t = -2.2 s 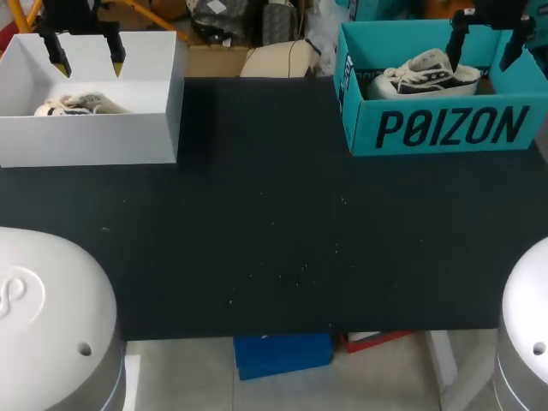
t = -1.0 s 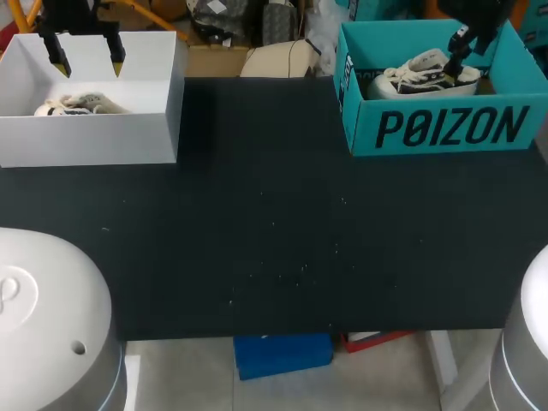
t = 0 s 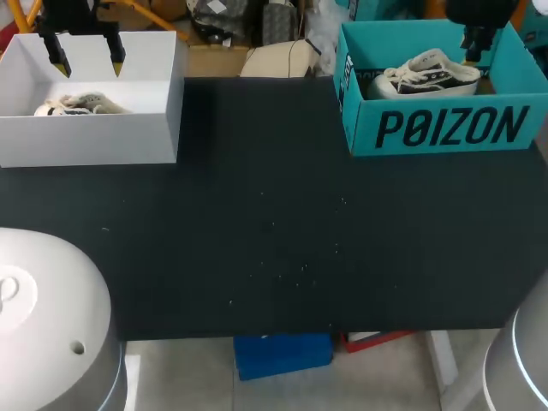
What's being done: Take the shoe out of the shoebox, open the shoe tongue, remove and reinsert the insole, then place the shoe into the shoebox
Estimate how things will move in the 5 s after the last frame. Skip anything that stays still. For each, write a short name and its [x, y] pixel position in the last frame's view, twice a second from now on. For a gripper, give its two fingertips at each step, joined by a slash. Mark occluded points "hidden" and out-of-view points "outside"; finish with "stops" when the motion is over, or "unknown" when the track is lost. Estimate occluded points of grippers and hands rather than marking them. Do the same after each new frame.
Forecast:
black and white canvas sneaker: [425, 80] [425, 80] [425, 80] [425, 80] [425, 80] [425, 79] [426, 72] [430, 46] [434, 21] [424, 15] [369, 44]
robot's right gripper: [464, 65]/[464, 50] [450, 72]/[447, 58] [444, 79]/[441, 66] [442, 86]/[438, 75] [437, 95]/[433, 84] [435, 94]/[434, 90] [438, 80]/[438, 80] [444, 51]/[444, 51] [447, 21]/[447, 21] [443, 17]/[443, 16] [378, 51]/[378, 50]

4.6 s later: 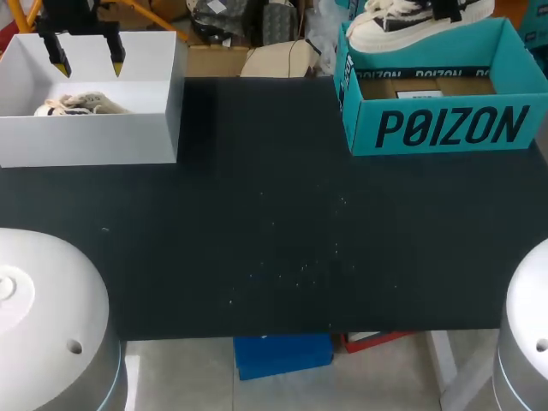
black and white canvas sneaker: [420, 16] [356, 51] [309, 121] [289, 157] [275, 188] [279, 196] [280, 205] [281, 211] stops
robot's right gripper: [434, 19]/[434, 19] [365, 63]/[365, 62] [315, 136]/[315, 135] [288, 186]/[288, 186] [278, 204]/[278, 203] [287, 210]/[288, 210] [296, 222]/[295, 214] [293, 215]/[293, 177] [325, 192]/[316, 155] [335, 193]/[325, 155] [335, 193]/[325, 155]

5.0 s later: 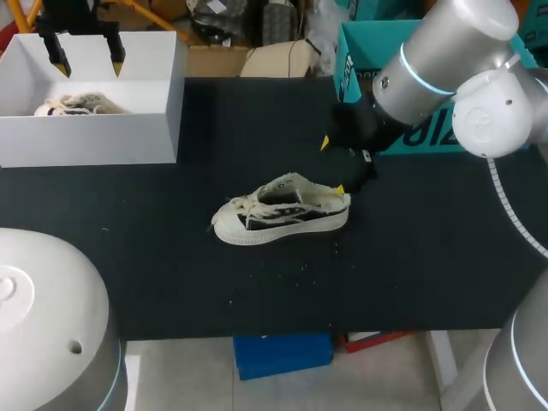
robot's left gripper: [70, 73]/[114, 74] [70, 73]/[114, 74] [70, 73]/[114, 74] [70, 73]/[114, 74] [70, 73]/[114, 74] [70, 73]/[114, 74] [70, 73]/[114, 74] [84, 68]/[130, 63] [118, 81]/[166, 75] [139, 92]/[187, 86] [200, 105]/[247, 102]
robot's right gripper: [335, 193]/[325, 155] [347, 200]/[337, 164] [349, 209]/[338, 176] [336, 222]/[326, 190] [328, 226]/[318, 197] [325, 231]/[316, 202] stops

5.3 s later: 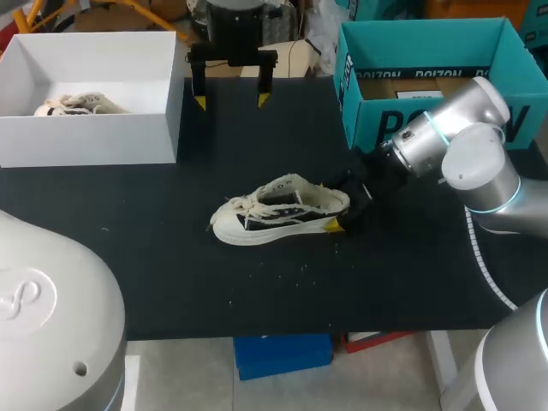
robot's left gripper: [205, 105]/[253, 103] [252, 126]/[299, 126] [267, 161]/[313, 161] [268, 179]/[312, 184] [270, 190]/[311, 197] [266, 197]/[306, 205] [277, 200]/[291, 203] [285, 192]/[286, 193] [274, 186]/[275, 186] [258, 194]/[259, 195] [242, 198]/[253, 200]

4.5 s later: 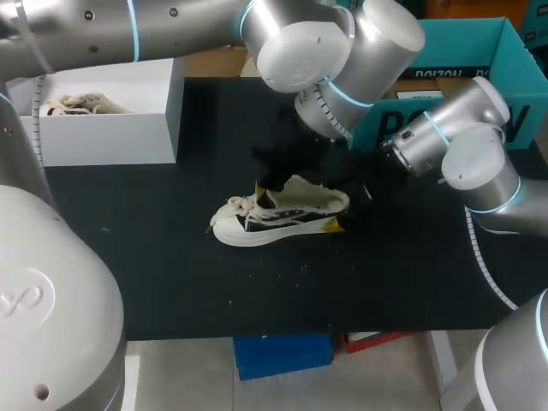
robot's left gripper: [258, 194]/[259, 195] [242, 198]/[253, 200] [216, 187]/[255, 193] [205, 193]/[245, 199] [195, 205]/[235, 210] [192, 218]/[232, 222] [211, 204]/[253, 212] [285, 178]/[297, 182] [297, 179]/[297, 179] [297, 179]/[297, 179] [290, 187]/[290, 187]

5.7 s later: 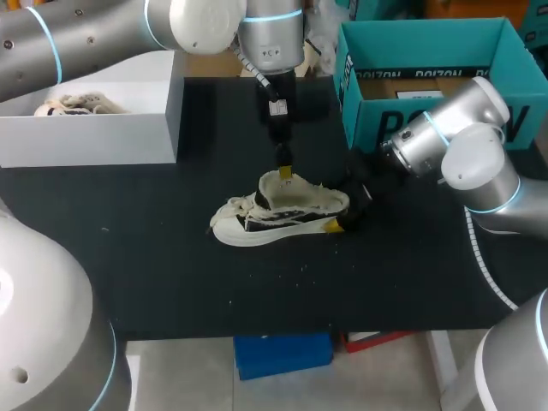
robot's left gripper: [289, 180]/[289, 180] [289, 181]/[289, 181] [300, 194]/[300, 194] [301, 214]/[301, 214] [301, 216]/[301, 216] [301, 209]/[301, 209] [300, 216]/[300, 216] [302, 227]/[302, 227] [303, 227]/[304, 228] [300, 222]/[302, 230] [292, 221]/[295, 232]

